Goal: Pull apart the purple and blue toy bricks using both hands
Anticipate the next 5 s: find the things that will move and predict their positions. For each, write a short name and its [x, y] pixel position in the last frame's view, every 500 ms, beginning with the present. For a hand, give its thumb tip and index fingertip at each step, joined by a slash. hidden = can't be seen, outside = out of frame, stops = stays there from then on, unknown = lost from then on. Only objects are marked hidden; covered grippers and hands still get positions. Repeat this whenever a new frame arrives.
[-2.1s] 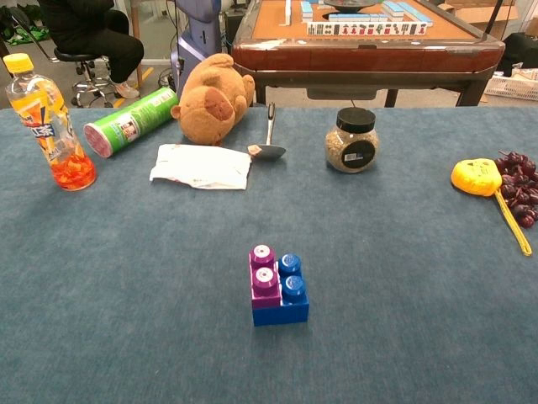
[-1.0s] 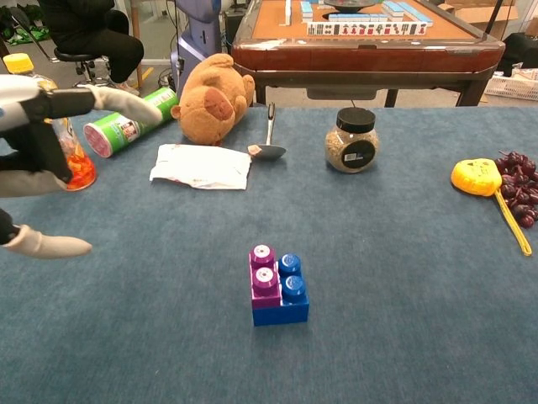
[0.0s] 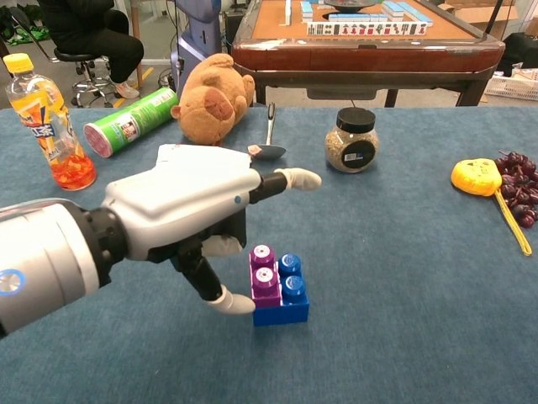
purple toy brick: [265, 278] [265, 278] [264, 277] [262, 273] [257, 263] [256, 261] [256, 261] [255, 260] [255, 261] [247, 254] [239, 219]
blue toy brick: [280, 292] [280, 292] [280, 292] [277, 289] [272, 283] [271, 282] [270, 282] [269, 280] [269, 281] [263, 273] [260, 235]
left robot hand: [253, 306]/[319, 182] [277, 302]/[341, 187] [281, 305]/[345, 198] [268, 302]/[327, 206] [250, 294]/[302, 215] [248, 293]/[295, 225] [245, 290]/[286, 233] [243, 287]/[277, 240] [237, 288]/[271, 241] [230, 283]/[263, 232] [227, 250]/[251, 195]

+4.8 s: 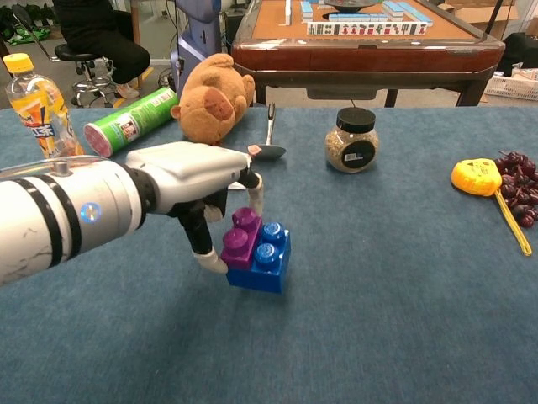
purple toy brick: [241, 239] [235, 188] [240, 154] [239, 148] [237, 146] [237, 148] [238, 151] [216, 165] [198, 229] [161, 247] [141, 249]
blue toy brick: [259, 258] [261, 202] [271, 166] [268, 159] [265, 157] [265, 159] [269, 167] [296, 174] [345, 188] [282, 209] [293, 211]
left robot hand: [225, 269]/[256, 215] [230, 221]/[243, 165] [243, 187]/[243, 131] [243, 180]/[241, 125] [241, 178]/[237, 123] [241, 181]/[237, 125] [241, 183]/[236, 128] [219, 197]/[218, 143] [191, 259]/[205, 206] [162, 240]/[185, 143] [61, 195]/[78, 110]
right robot hand: outside [504, 163]/[461, 81] [398, 147]/[359, 81] [328, 164]/[296, 102] [289, 172]/[268, 114] [283, 174]/[272, 120] [289, 182]/[275, 127] [318, 189]/[297, 138] [367, 201]/[340, 155] [413, 173]/[362, 88] [522, 141]/[467, 40]

